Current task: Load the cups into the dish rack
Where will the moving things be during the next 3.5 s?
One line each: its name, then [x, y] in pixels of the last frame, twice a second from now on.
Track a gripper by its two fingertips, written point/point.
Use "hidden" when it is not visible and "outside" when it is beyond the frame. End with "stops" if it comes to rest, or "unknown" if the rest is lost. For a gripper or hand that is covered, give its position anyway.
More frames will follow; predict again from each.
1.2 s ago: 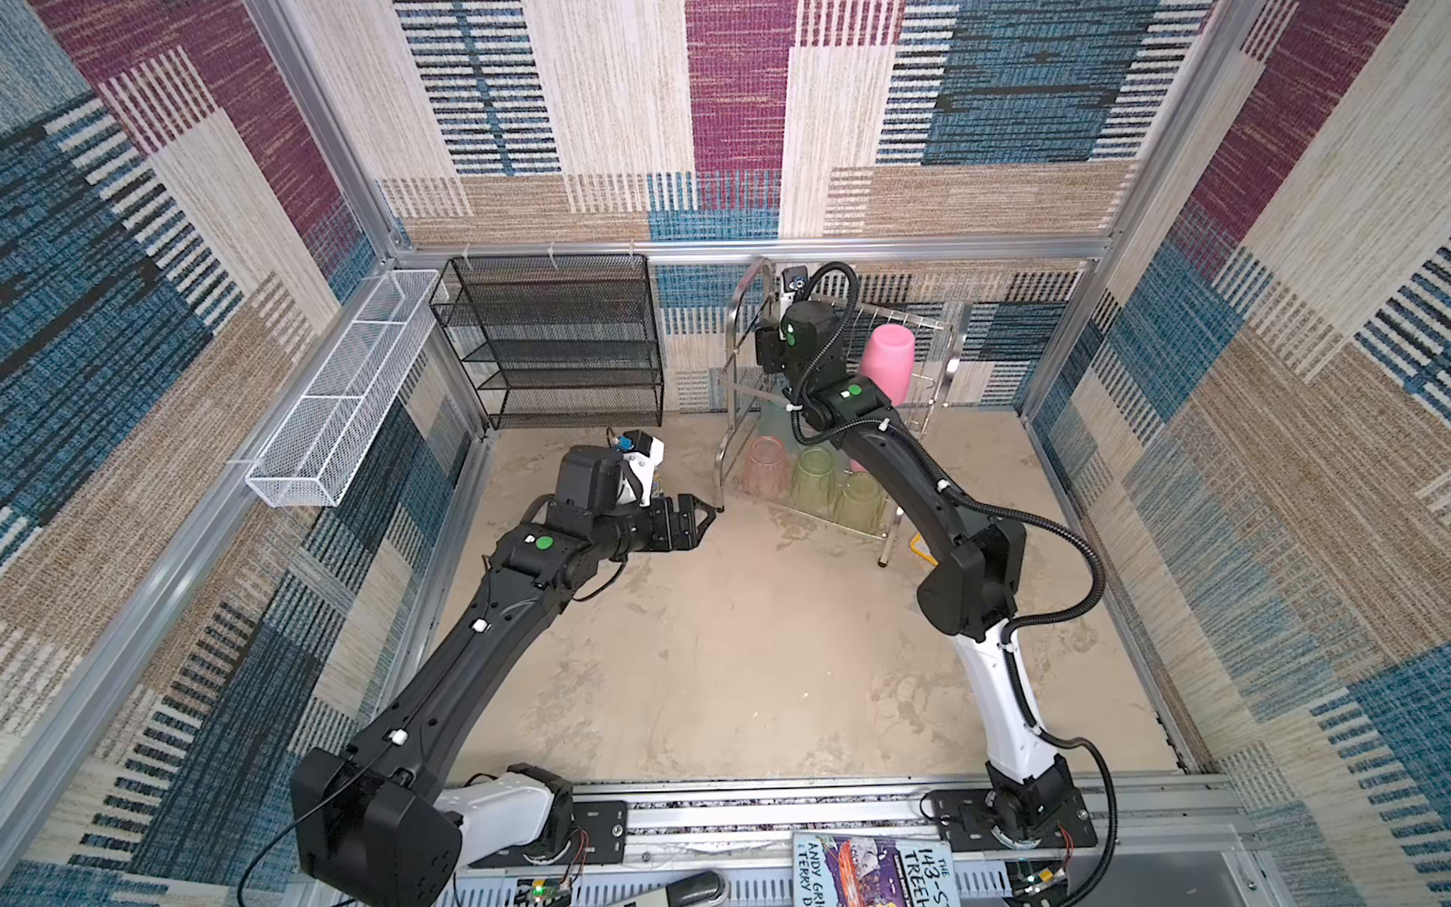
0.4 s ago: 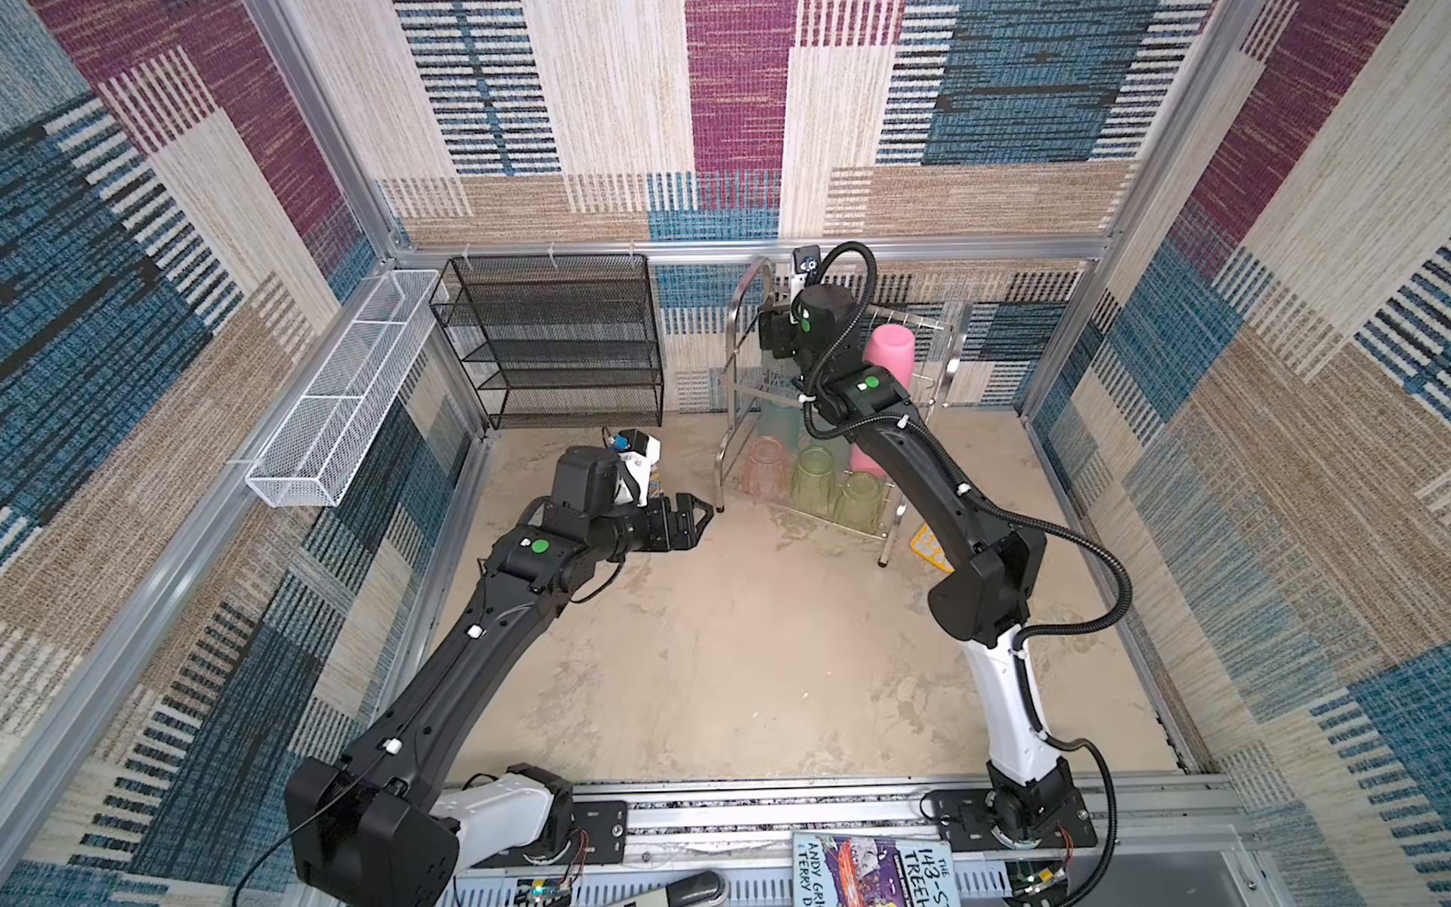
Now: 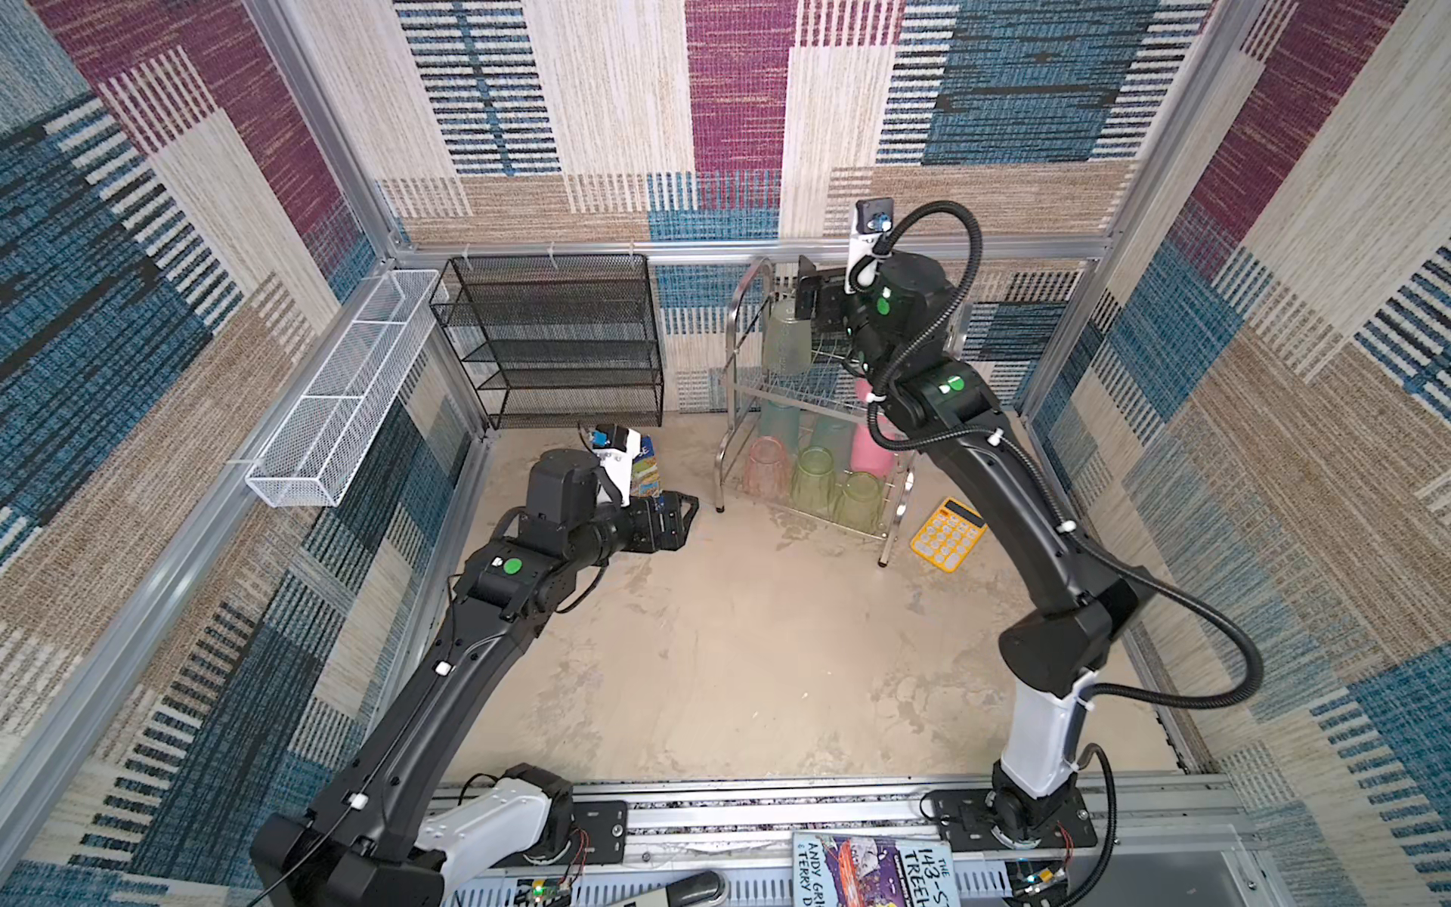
robot's left gripper: [639, 501]/[696, 503] [570, 496]/[639, 495] [500, 562]/[563, 540] [494, 583]/[551, 555] [511, 563]/[568, 545] [542, 544]/[597, 538] stops
robot's right gripper: [804, 259]/[878, 249] [1011, 338]/[1098, 352] [1018, 505]/[1082, 536] [995, 540]/[1054, 569] [969, 525]/[1027, 543] [939, 533]/[999, 538] stops

